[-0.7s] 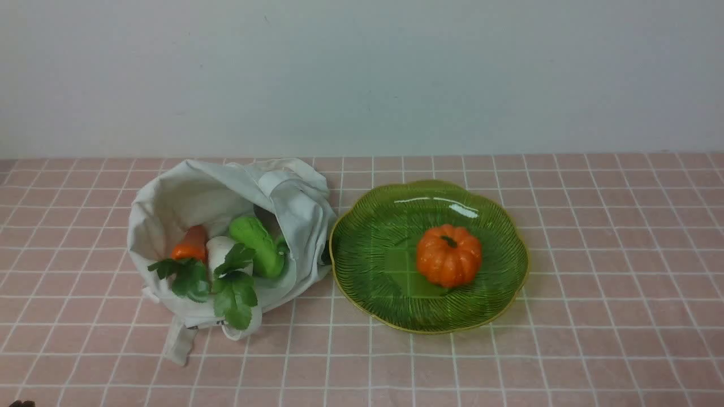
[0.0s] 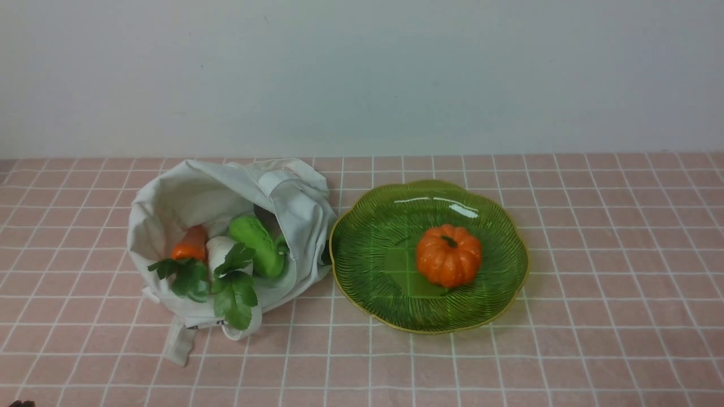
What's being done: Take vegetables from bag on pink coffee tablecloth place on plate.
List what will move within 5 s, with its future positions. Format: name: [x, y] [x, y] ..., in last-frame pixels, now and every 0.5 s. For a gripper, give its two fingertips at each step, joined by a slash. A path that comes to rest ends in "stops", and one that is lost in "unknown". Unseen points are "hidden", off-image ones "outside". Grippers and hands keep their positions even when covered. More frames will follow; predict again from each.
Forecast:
white radish with green leaves: [228, 275] [228, 275] [228, 275] [228, 275] [228, 275] [228, 276] [231, 276] [243, 266] [259, 210] [380, 244] [382, 267]
orange carrot with green leaves: [187, 262] [187, 262] [187, 262] [187, 262] [187, 262] [183, 264] [182, 266] [205, 266] stops
robot's left gripper: outside outside [112, 402]/[112, 402] [101, 292]/[101, 292] [159, 234]/[197, 228] [203, 244]/[245, 240] [207, 265]/[249, 264] [232, 241]/[271, 241] [249, 169]/[293, 167] [380, 212]/[414, 220] [379, 237]/[415, 248]

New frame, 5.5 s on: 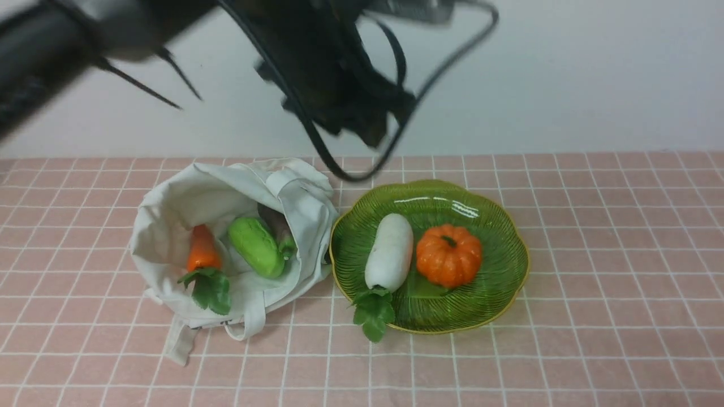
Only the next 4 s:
robot's left gripper: [347, 132]/[380, 144] [213, 92]/[213, 92] [222, 333]/[222, 333] [204, 369]/[204, 369] [33, 390]/[33, 390] outside stops

